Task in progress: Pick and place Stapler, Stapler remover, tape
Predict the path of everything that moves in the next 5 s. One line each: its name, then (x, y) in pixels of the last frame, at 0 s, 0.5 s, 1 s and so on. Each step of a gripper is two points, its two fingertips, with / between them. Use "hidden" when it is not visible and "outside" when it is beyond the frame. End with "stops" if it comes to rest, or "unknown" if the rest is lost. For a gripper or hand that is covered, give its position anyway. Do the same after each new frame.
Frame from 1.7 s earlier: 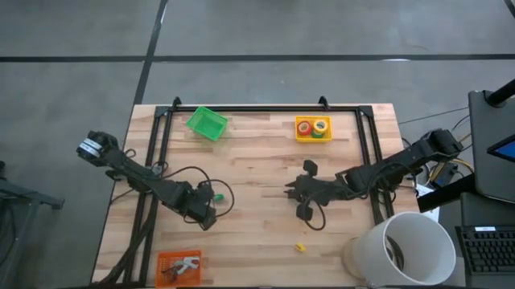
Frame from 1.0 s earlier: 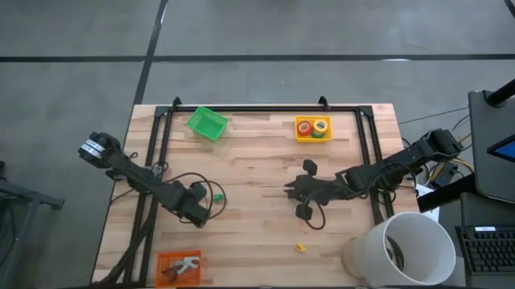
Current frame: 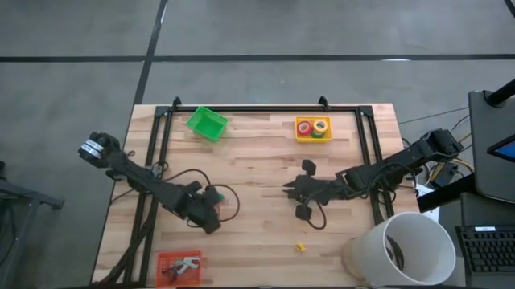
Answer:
orange tape roll: (214, 209) (236, 211) (259, 213) (270, 213) (272, 211) (273, 209) (273, 208) (273, 208) (280, 181) (290, 150) (301, 124)
robot's left gripper: (214, 208)/(215, 211) (254, 215)/(254, 219) (265, 221)/(264, 225) (271, 217)/(271, 221) (272, 216)/(272, 221) (272, 215)/(272, 219) (273, 214)/(273, 219) (272, 211)/(272, 218) (267, 200)/(269, 213) (265, 194)/(268, 206) (264, 195)/(267, 207)
robot's right gripper: (283, 190)/(284, 187) (277, 197)/(277, 190) (278, 204)/(277, 193) (278, 211)/(276, 200) (275, 212)/(273, 201) (273, 204)/(272, 197) (272, 202)/(272, 201) (272, 202)/(272, 201) (277, 181)/(277, 180) (296, 145)/(297, 144) (305, 125)/(306, 125)

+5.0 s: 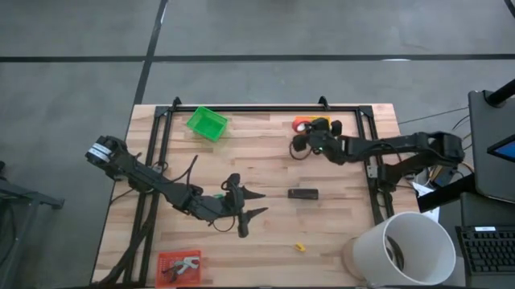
robot's left gripper: (264, 195)/(267, 207) (264, 194)/(267, 206) (264, 194)/(267, 206) (262, 192)/(265, 203) (256, 186)/(261, 197) stops
robot's right gripper: (305, 125)/(306, 125) (309, 129)/(311, 128) (308, 128)/(314, 126) (300, 137)/(308, 132) (285, 162)/(292, 154) (290, 179)/(294, 170) (302, 196)/(303, 186) (309, 197)/(310, 187) (310, 199)/(311, 190) (309, 198)/(310, 191) (301, 201)/(301, 194)

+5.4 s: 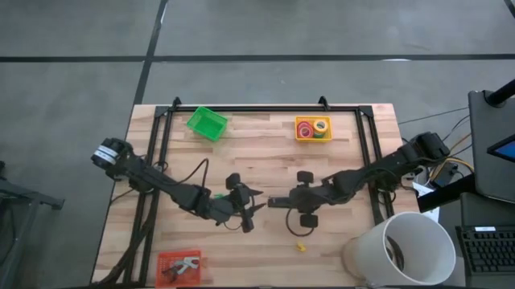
black stapler: (283, 202) (280, 204) (278, 205) (278, 205) (278, 204) (259, 185) (224, 153) (207, 131) hidden hidden hidden
robot's left gripper: (263, 192)/(266, 203) (273, 197)/(275, 207) (279, 200)/(281, 210) (281, 203)/(282, 212) (278, 201)/(280, 208) (258, 181)/(262, 187) (222, 150)/(228, 154) (201, 130)/(207, 131) (203, 119)/(210, 120) stops

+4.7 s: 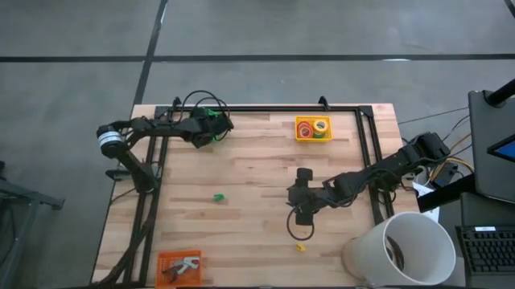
robot's left gripper: (204, 120)/(210, 117) (205, 121)/(212, 118) (223, 131)/(230, 134) (244, 168)/(247, 174) (225, 194)/(227, 201) (217, 191)/(220, 200) (216, 190)/(219, 200) (220, 193)/(223, 202) (221, 194)/(224, 201) (223, 192)/(225, 196) (228, 176)/(230, 180)

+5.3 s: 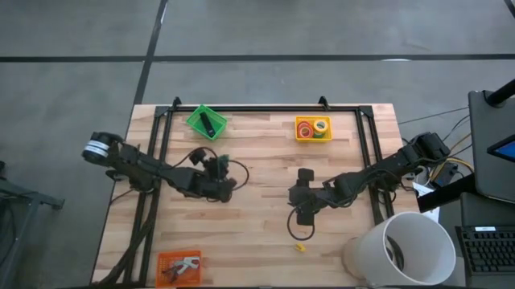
green staple remover: (224, 159) hidden hidden hidden hidden hidden (200, 125) stops
robot's left gripper: (225, 156)/(229, 159) (209, 125)/(213, 127) (204, 118)/(208, 119) (207, 121)/(211, 122) (205, 120)/(212, 122) (222, 130)/(229, 133) (251, 156)/(255, 161) (253, 170)/(256, 176) (253, 171)/(256, 178) (253, 171)/(256, 178) (254, 181)/(257, 186)
robot's right gripper: (288, 203)/(289, 191) (288, 203)/(289, 191) (288, 203)/(289, 191) (288, 203)/(289, 191) (288, 203)/(289, 191) (289, 203)/(290, 191) (299, 230)/(298, 219) (299, 244)/(299, 233) (300, 256)/(301, 245) (302, 251)/(302, 242) (290, 238)/(290, 235)

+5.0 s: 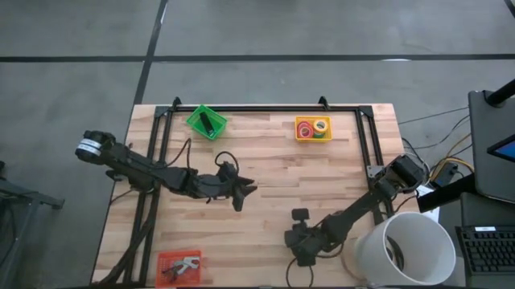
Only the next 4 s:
yellow staple remover: hidden (276, 217) (267, 203) (264, 201) (263, 201) (263, 199) (261, 193) (247, 172) (221, 140)
robot's left gripper: (254, 181)/(257, 186) (255, 192)/(258, 197) (260, 199)/(263, 204) (260, 198)/(264, 202) (262, 199)/(265, 204) (264, 200)/(265, 202) (264, 196)/(266, 198) (251, 177)/(253, 180) (220, 139)/(224, 140)
robot's right gripper: (290, 238)/(290, 235) (273, 215)/(273, 211) (268, 201)/(268, 198) (266, 201)/(266, 198) (264, 201)/(264, 198) (265, 201)/(264, 198) (270, 201)/(270, 193) (280, 200)/(282, 190) (279, 201)/(281, 192)

